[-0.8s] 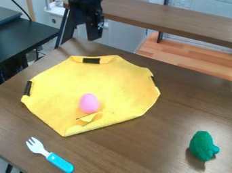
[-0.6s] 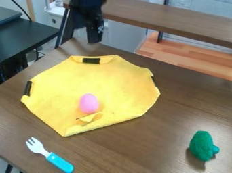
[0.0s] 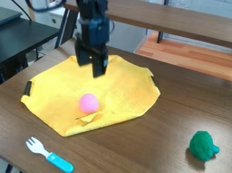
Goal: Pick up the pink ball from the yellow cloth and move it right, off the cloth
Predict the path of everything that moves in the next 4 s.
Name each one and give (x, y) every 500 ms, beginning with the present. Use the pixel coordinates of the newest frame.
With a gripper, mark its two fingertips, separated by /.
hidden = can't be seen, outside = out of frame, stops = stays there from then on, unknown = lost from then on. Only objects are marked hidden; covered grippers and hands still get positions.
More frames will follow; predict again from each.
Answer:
pink ball: (89, 103) (89, 103) (89, 103) (89, 103) (98, 103) (110, 102) (139, 102) (168, 98) (183, 99)
black robot gripper: (84, 65)/(99, 76) (81, 82)/(96, 94) (79, 88)/(95, 101) (80, 93)/(96, 106) (91, 96)/(106, 107) (104, 97)/(118, 107) (132, 98)/(148, 108) (161, 94)/(178, 104) (176, 96)/(193, 105)

